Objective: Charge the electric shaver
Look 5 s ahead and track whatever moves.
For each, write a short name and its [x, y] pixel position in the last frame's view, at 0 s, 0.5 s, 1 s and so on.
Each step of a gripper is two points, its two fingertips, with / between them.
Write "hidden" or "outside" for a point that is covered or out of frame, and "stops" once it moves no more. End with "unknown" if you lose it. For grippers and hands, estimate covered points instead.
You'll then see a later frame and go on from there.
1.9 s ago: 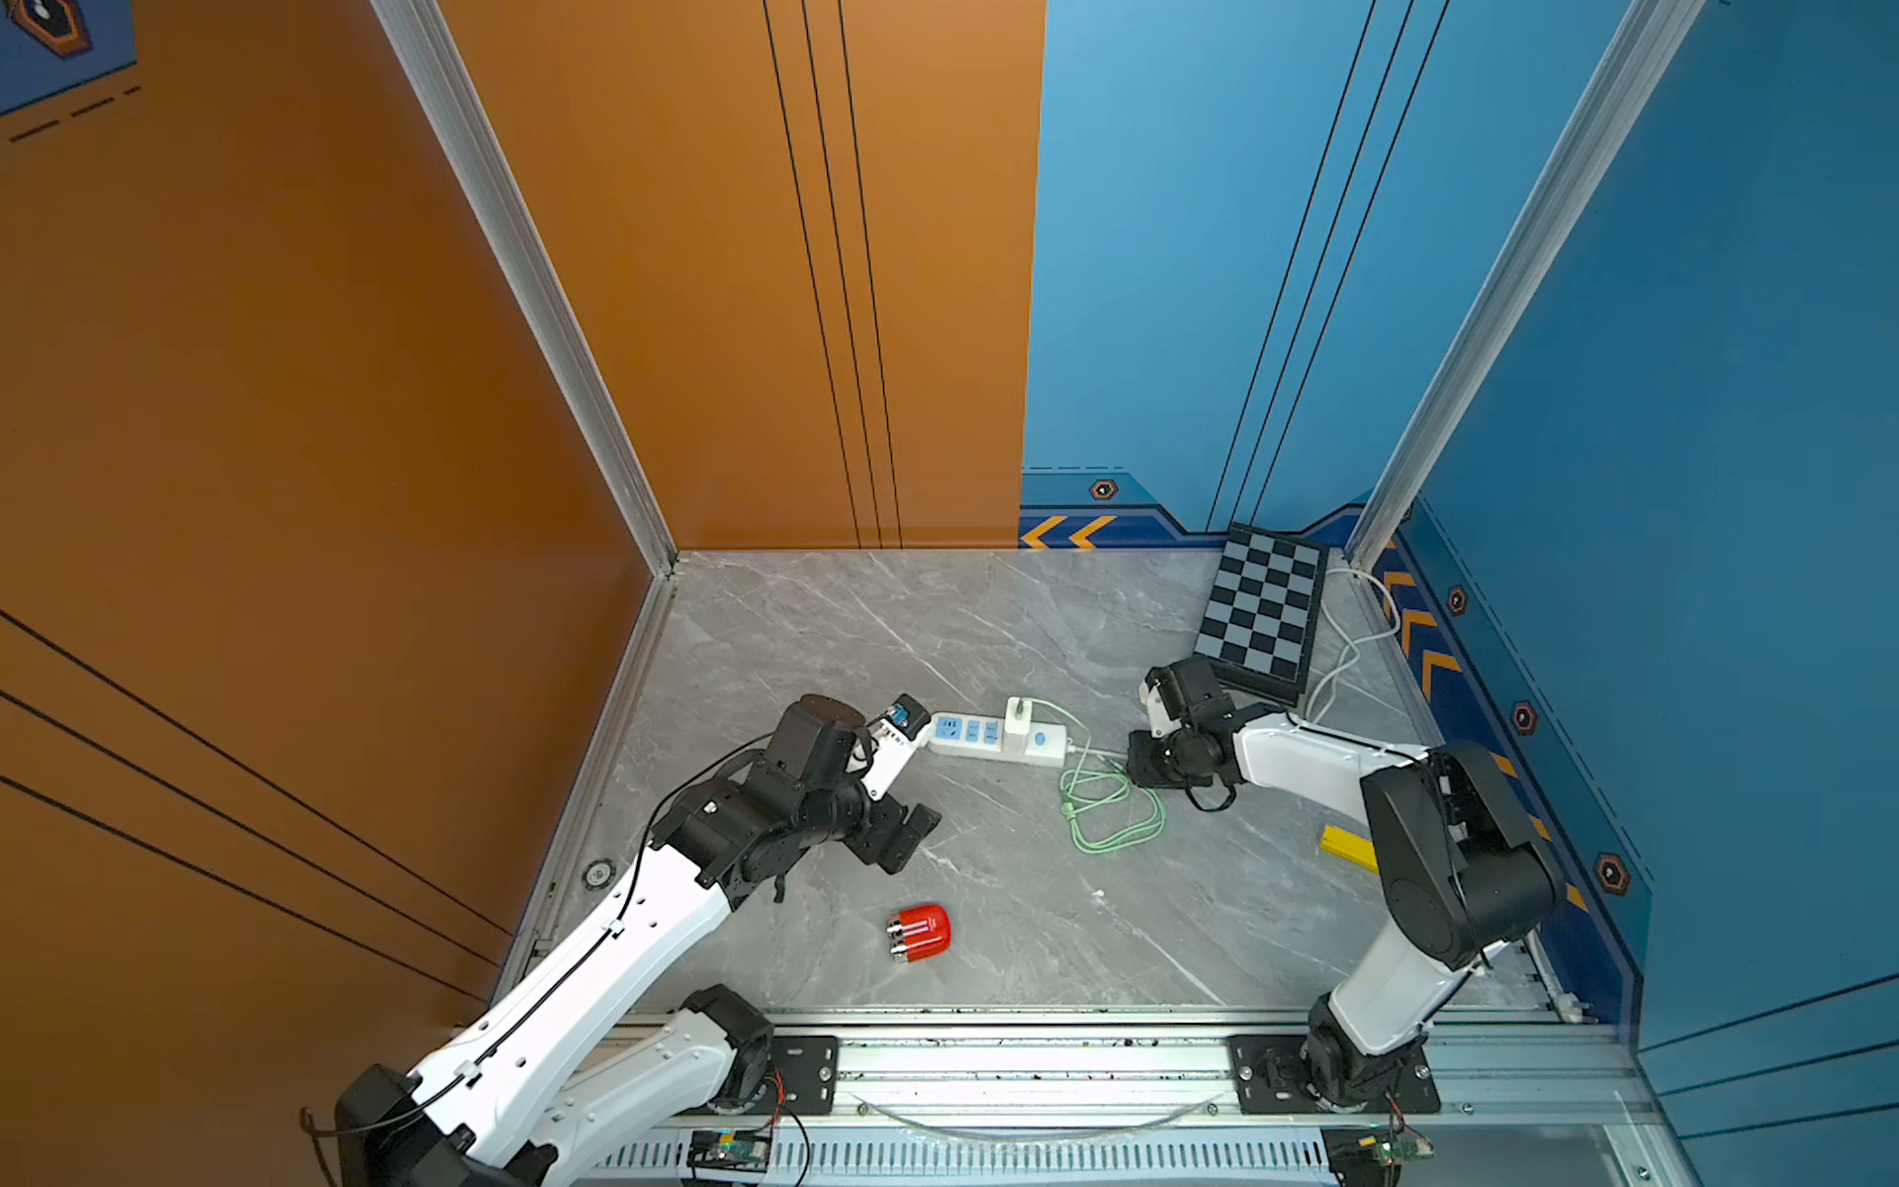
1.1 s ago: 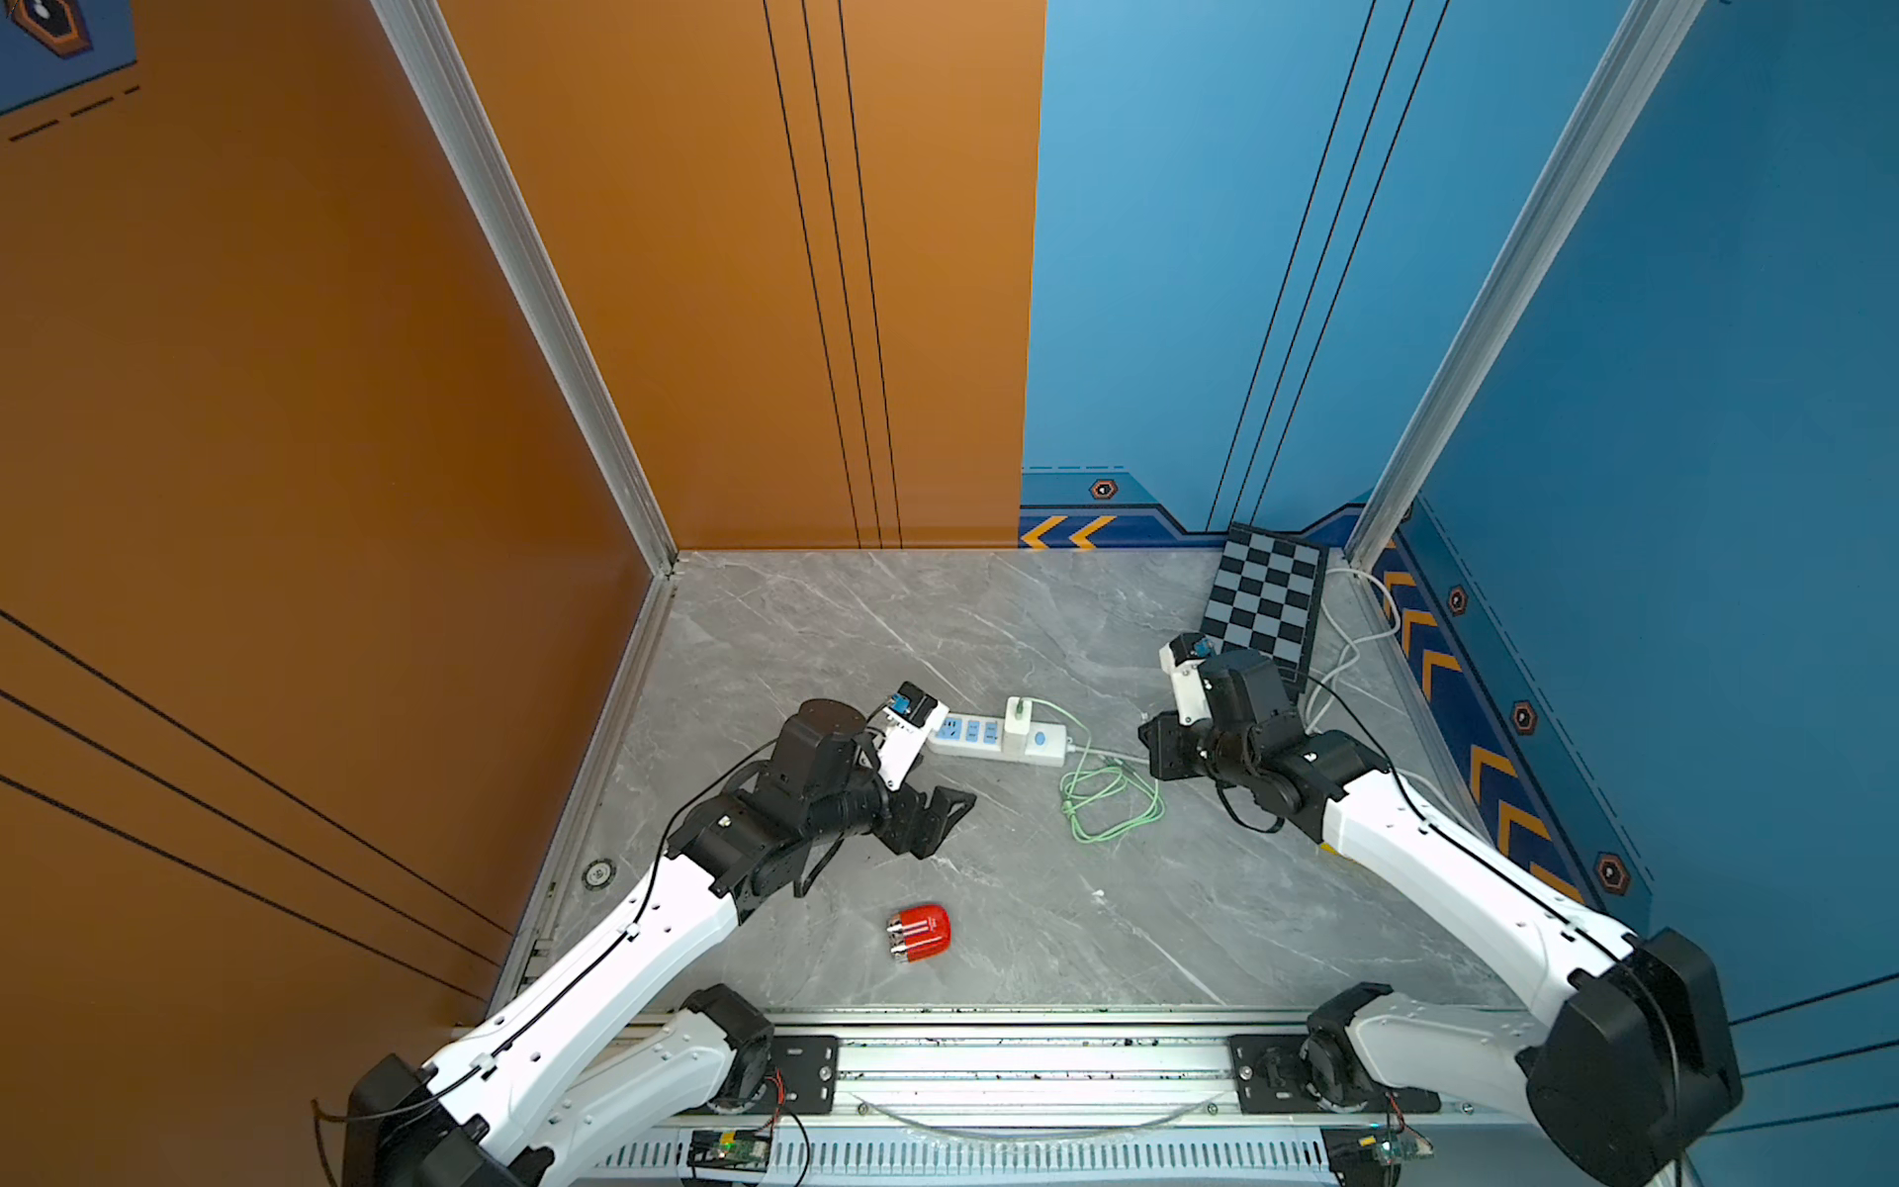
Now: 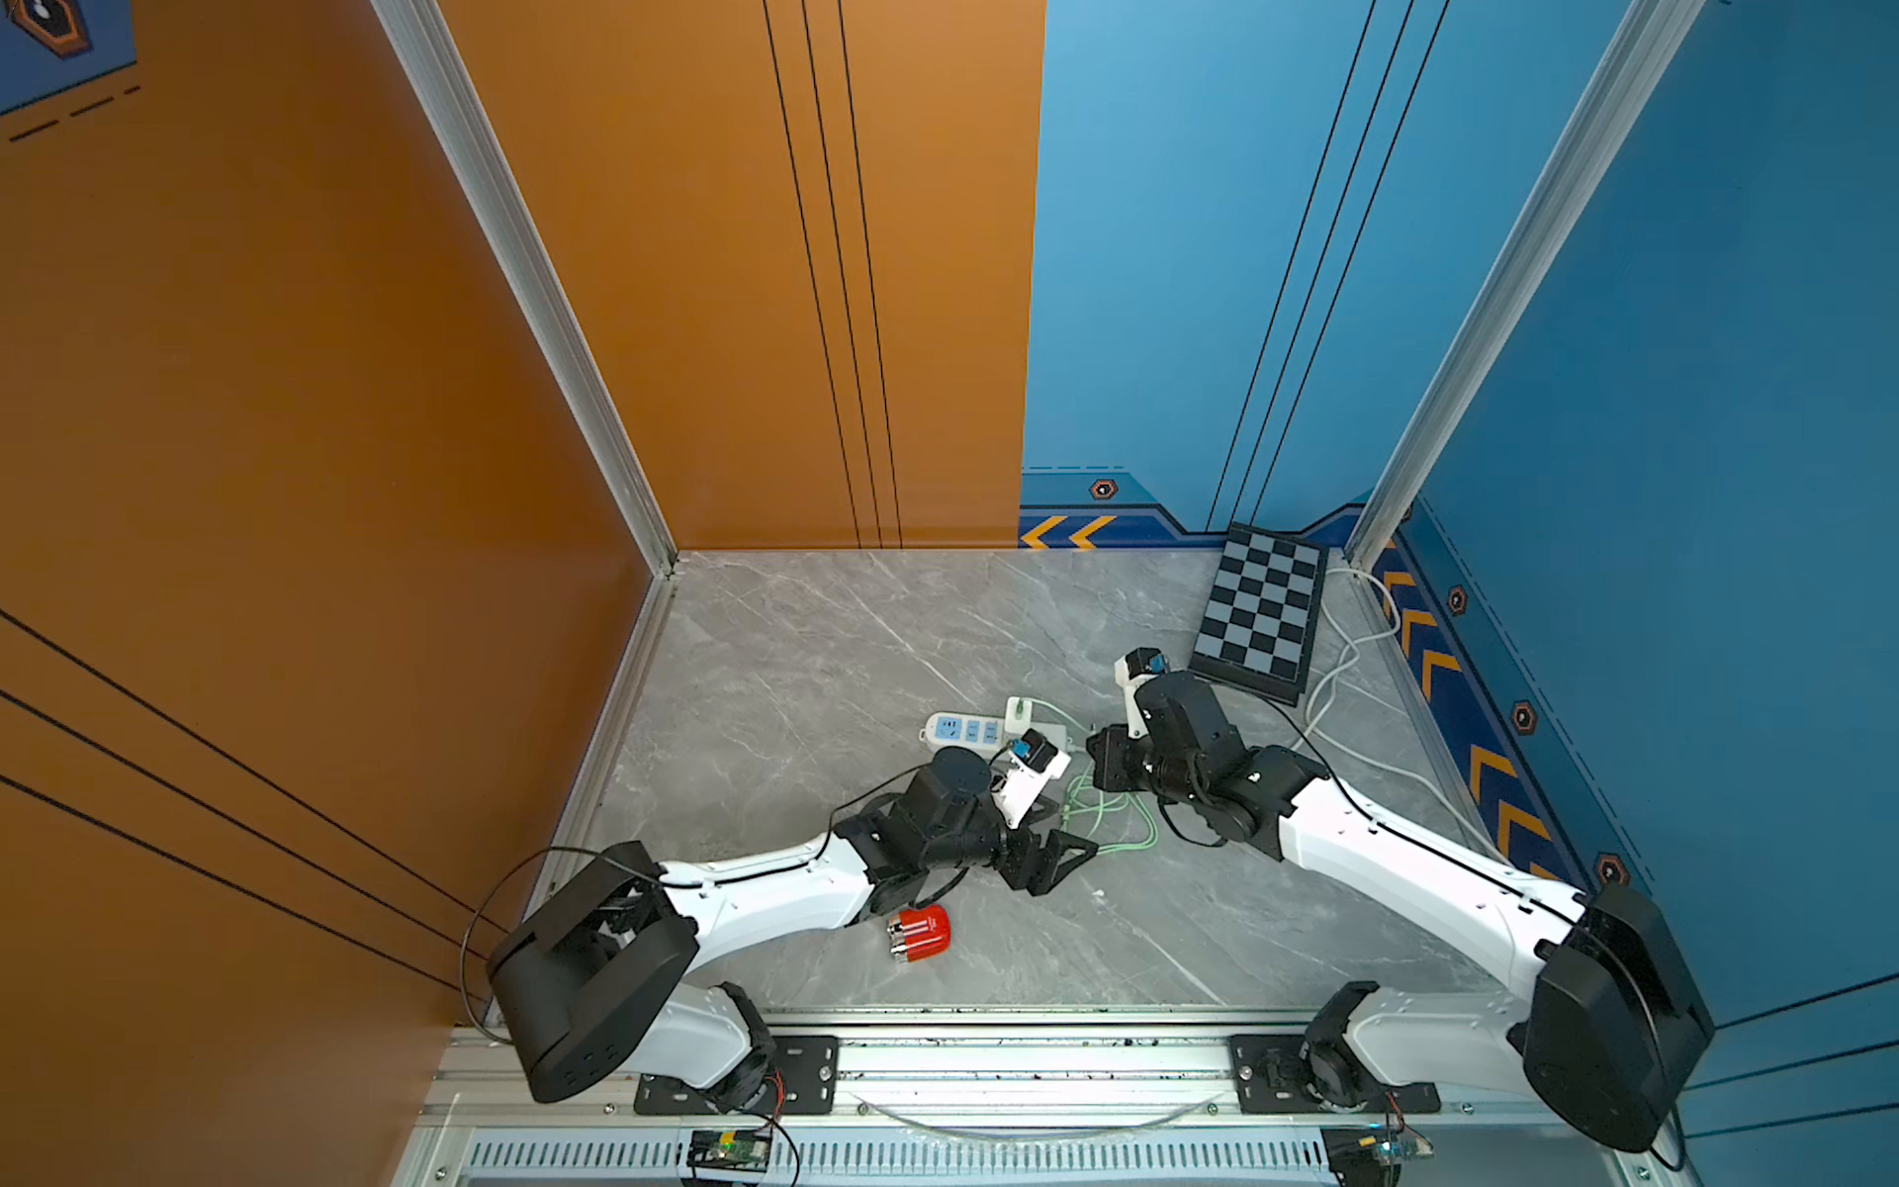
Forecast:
robot's left gripper: [1058, 810]/[1095, 850] [1097, 812]/[1112, 829] [1098, 807]/[1099, 808] [1096, 804]/[1097, 805] [1094, 796]/[1095, 797] [1090, 798]/[1091, 800] [1060, 784]/[1084, 806] [997, 726]/[1011, 735] [1012, 743]/[1024, 753] [1014, 746]/[1018, 750] [1008, 745]/[1010, 747]
robot's right gripper: [1090, 744]/[1094, 744] [1091, 743]/[1094, 743] [1088, 742]/[1091, 742] [1080, 750]/[1110, 752] [1091, 759]/[1111, 761] [1084, 759]/[1085, 759] [1079, 758]/[1080, 758] [1056, 784]/[1057, 783] [1026, 775]/[1027, 774] stops

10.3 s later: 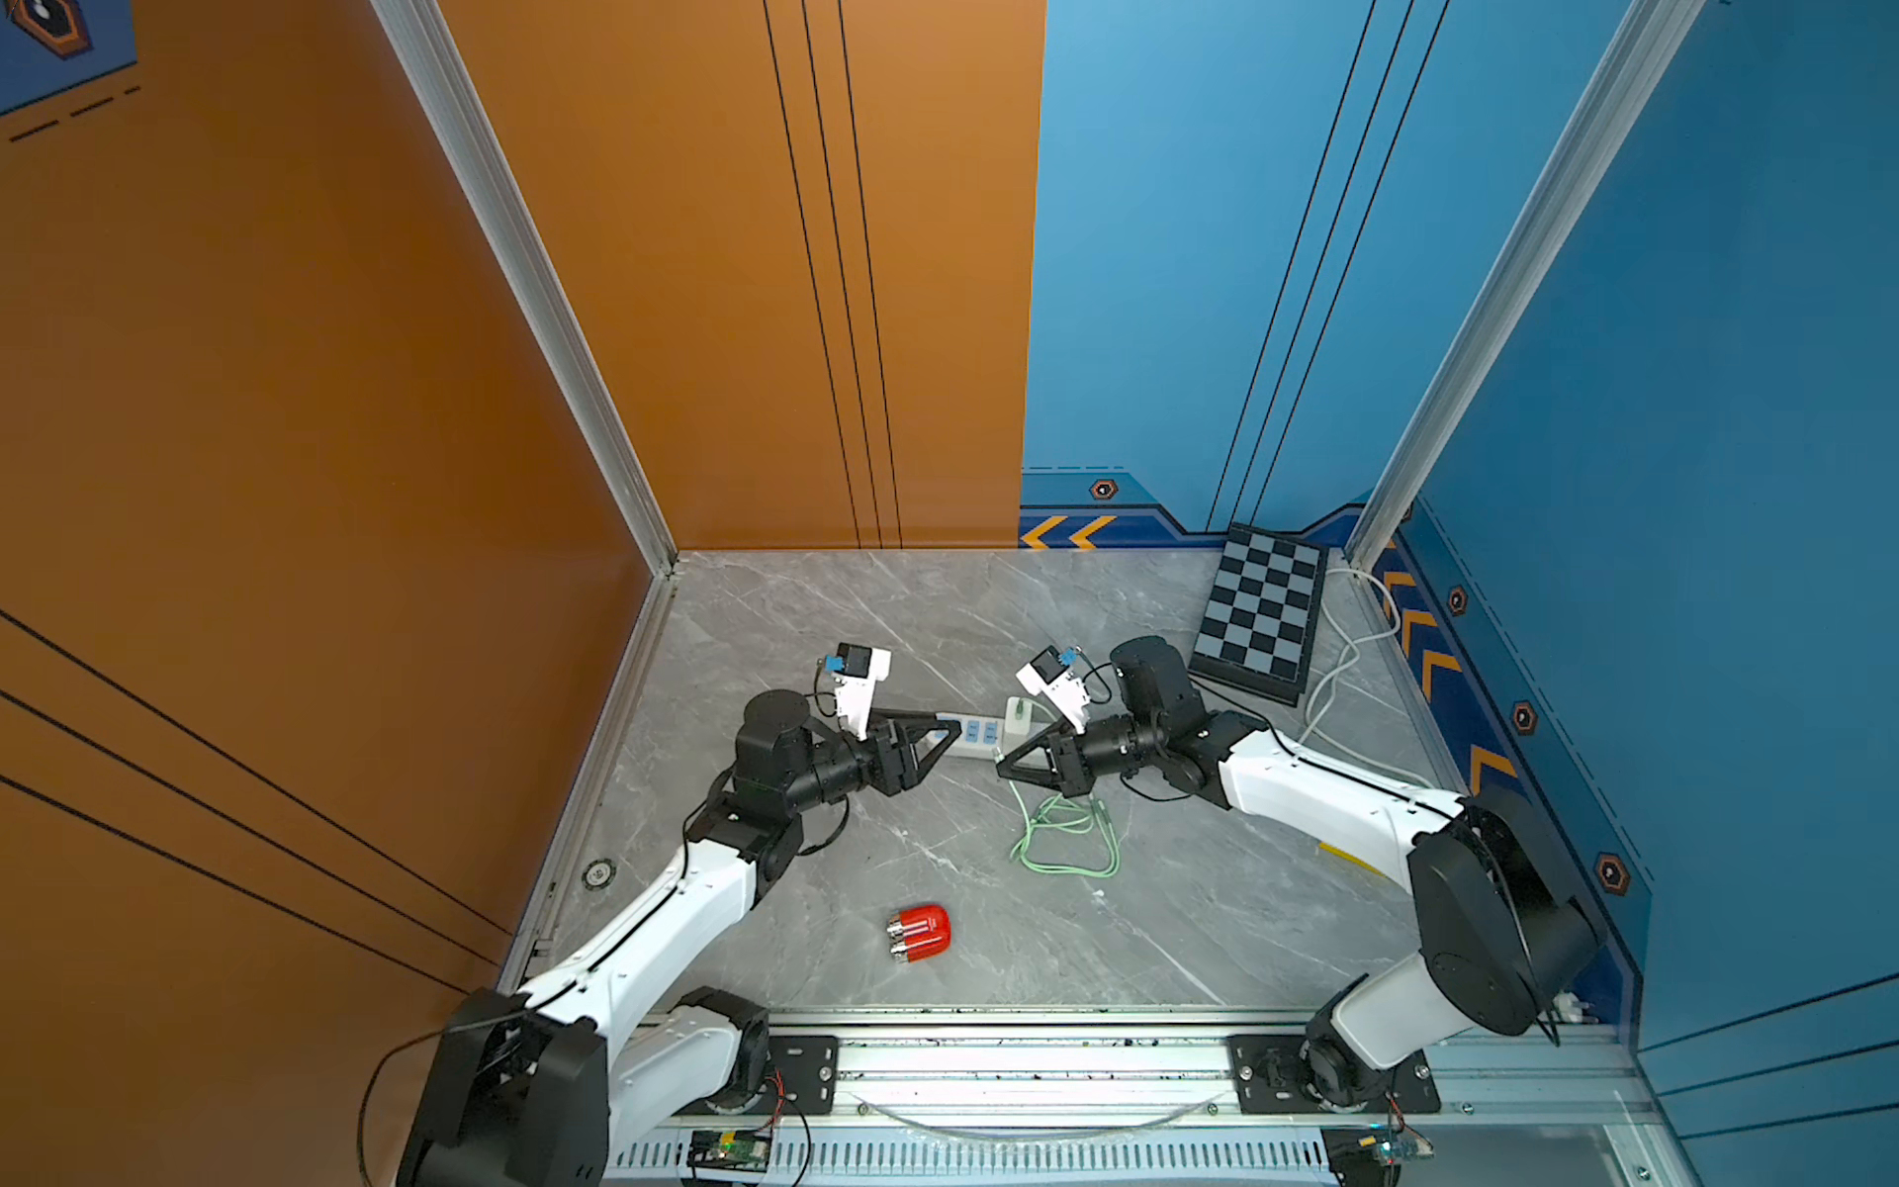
green charging cable: [1065, 825] [1062, 840] [1060, 842] [1059, 843] [1059, 843] [1061, 843] [1062, 843] [1062, 843] [1062, 843] [1058, 848] [1054, 865]
robot's left gripper: [936, 719]/[959, 728] [899, 785]/[931, 835] [904, 858]/[917, 927] [909, 866]/[921, 948] [918, 885]/[931, 966] [914, 904]/[926, 979] [921, 900]/[931, 955] [900, 899]/[910, 972] [907, 906]/[914, 955] [905, 895]/[912, 945] [909, 857]/[917, 910]
robot's right gripper: [999, 769]/[1001, 768] [1030, 811]/[1032, 809] [1050, 824]/[1051, 823] [1057, 825]/[1058, 824] [1060, 823]/[1061, 822] [1061, 822]/[1063, 822] [1066, 817]/[1068, 817] [1067, 817]/[1069, 816] [1070, 822]/[1071, 822] [1064, 830]/[1066, 829] [1021, 888]/[1022, 887]

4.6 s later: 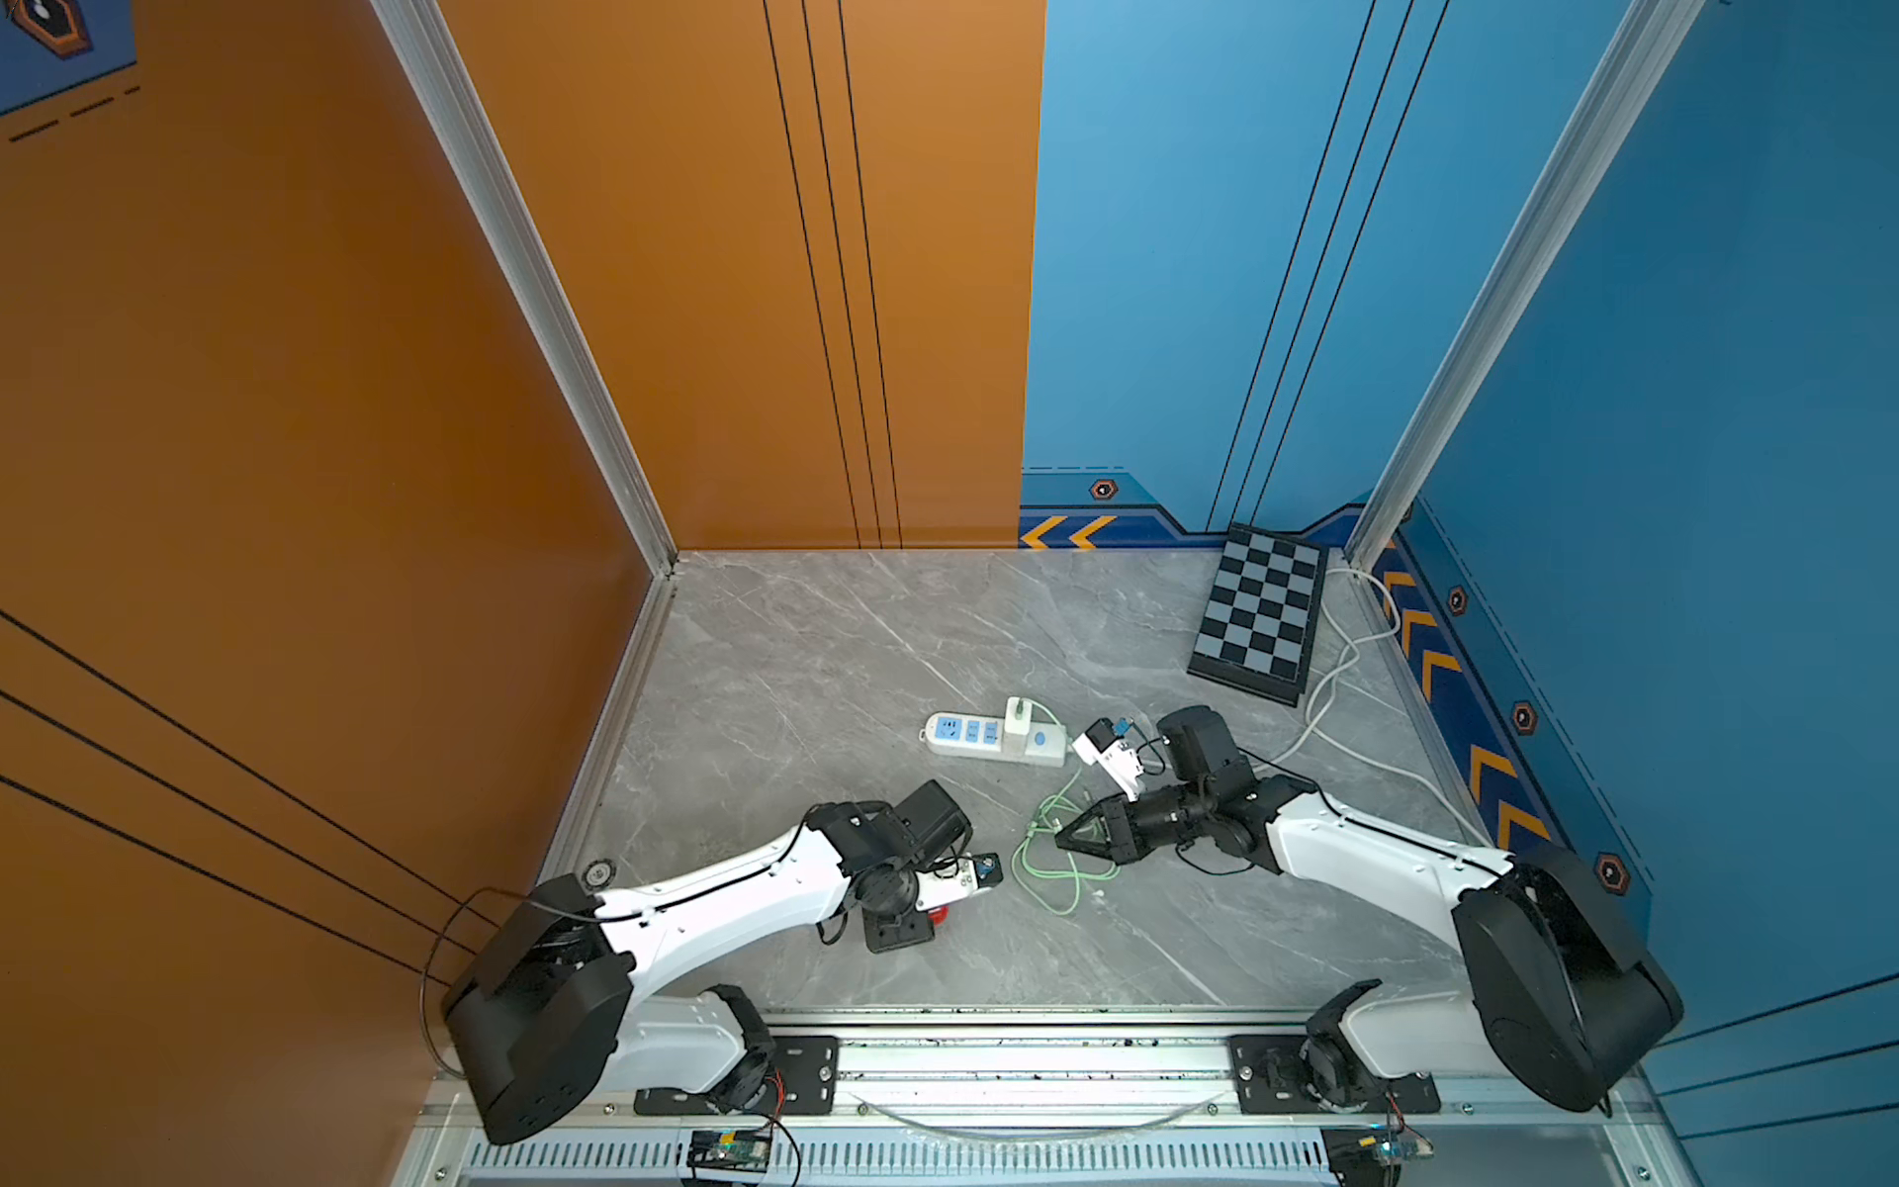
robot's right gripper: [1059, 841]/[1060, 840] [1005, 894]/[1007, 892] [982, 916]/[983, 915] [980, 925]/[982, 923] stops

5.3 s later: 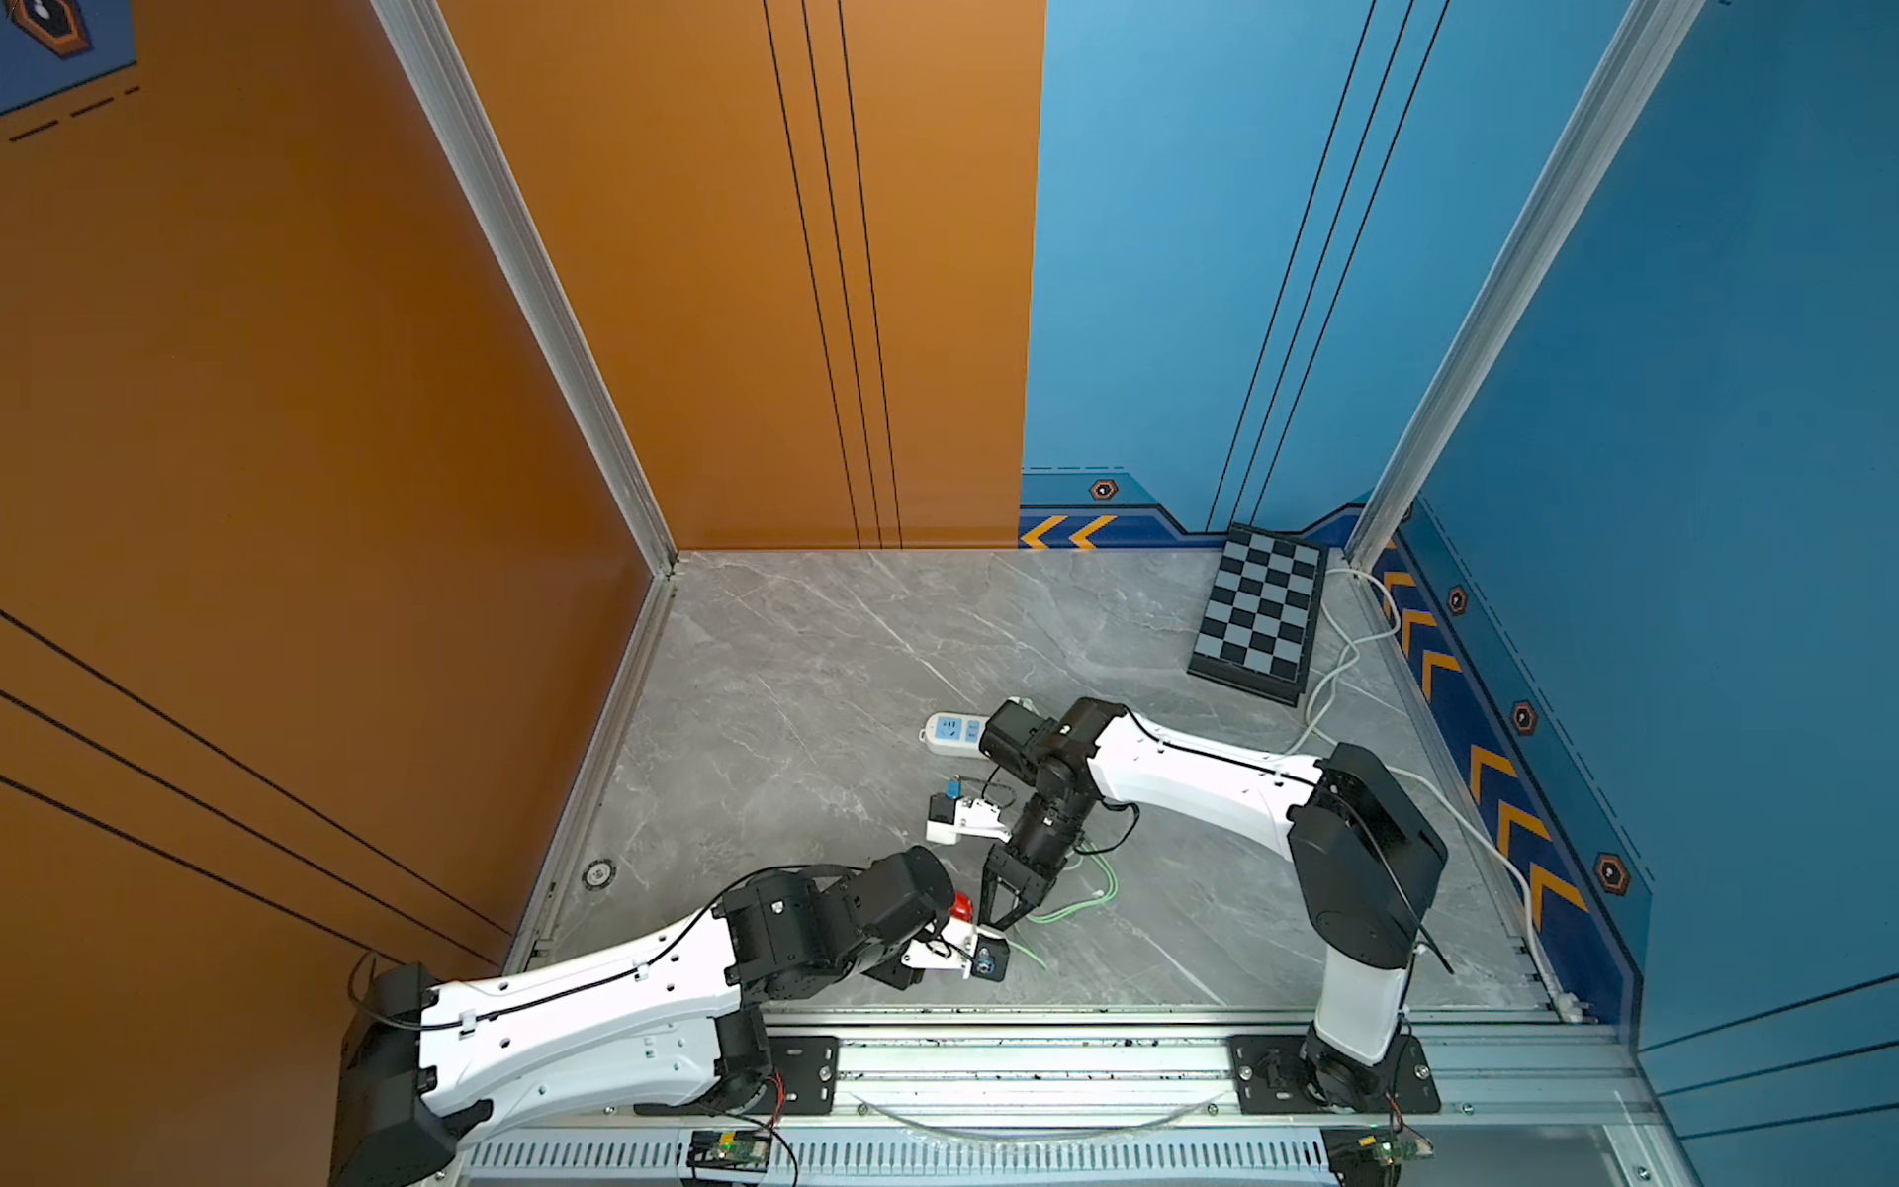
red electric shaver: [946, 908] [949, 908] [953, 908] [955, 902] [957, 895] [964, 892] [985, 893] [997, 887] [990, 858] [985, 817] [991, 806]
green charging cable: [1071, 884] [1071, 884] [1074, 884] [1076, 883] [1081, 880] [1084, 877] [1089, 871] [1091, 860] [1080, 835] [1060, 798] [1058, 792]
robot's left gripper: [943, 882]/[930, 936] [944, 883]/[933, 937] [949, 885]/[938, 940] [949, 884]/[944, 939] [954, 877]/[955, 932] [964, 874]/[966, 930] [971, 866]/[978, 921] [1002, 874]/[1010, 932] [975, 831]/[1001, 880] [971, 792]/[1006, 832] [974, 783]/[1012, 822]
robot's right gripper: [983, 933]/[984, 932] [985, 931]/[986, 930] [989, 931]/[990, 930] [993, 925]/[994, 923] [1000, 912]/[1001, 910] [1009, 910]/[1010, 908] [1016, 895]/[1018, 891] [1011, 843]/[1019, 828] [1109, 742]/[1129, 731] [1069, 816]/[1091, 804] [1036, 782]/[1055, 774]

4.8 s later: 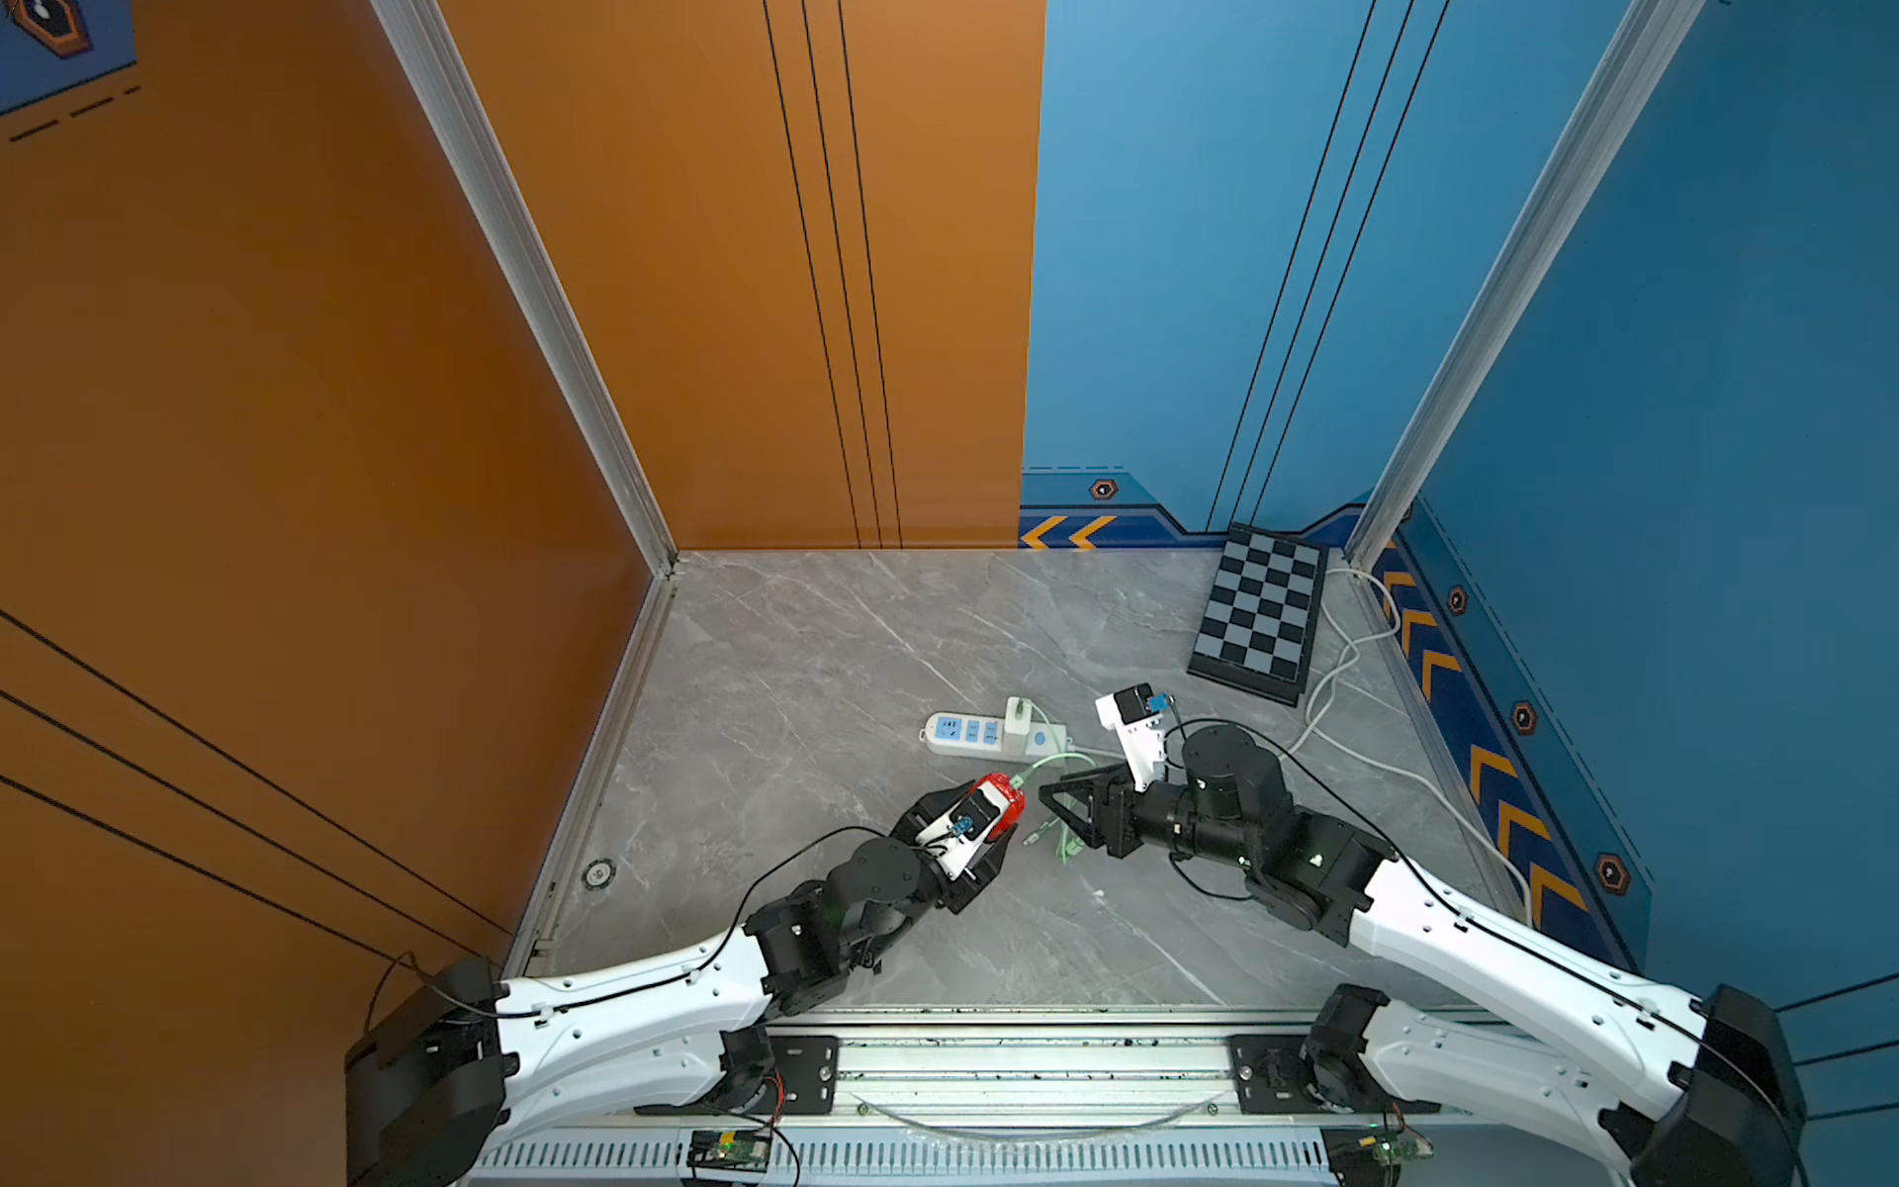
robot's right gripper: [1042, 793]/[1062, 783] [1026, 775]/[1042, 767] [1026, 763]/[1038, 758] [1020, 760]/[1022, 759] [1014, 757]/[1017, 756] [1009, 756]/[1012, 755] [1007, 758]/[1010, 757] [1006, 755]/[1009, 754] [1002, 757]/[1005, 756] stops

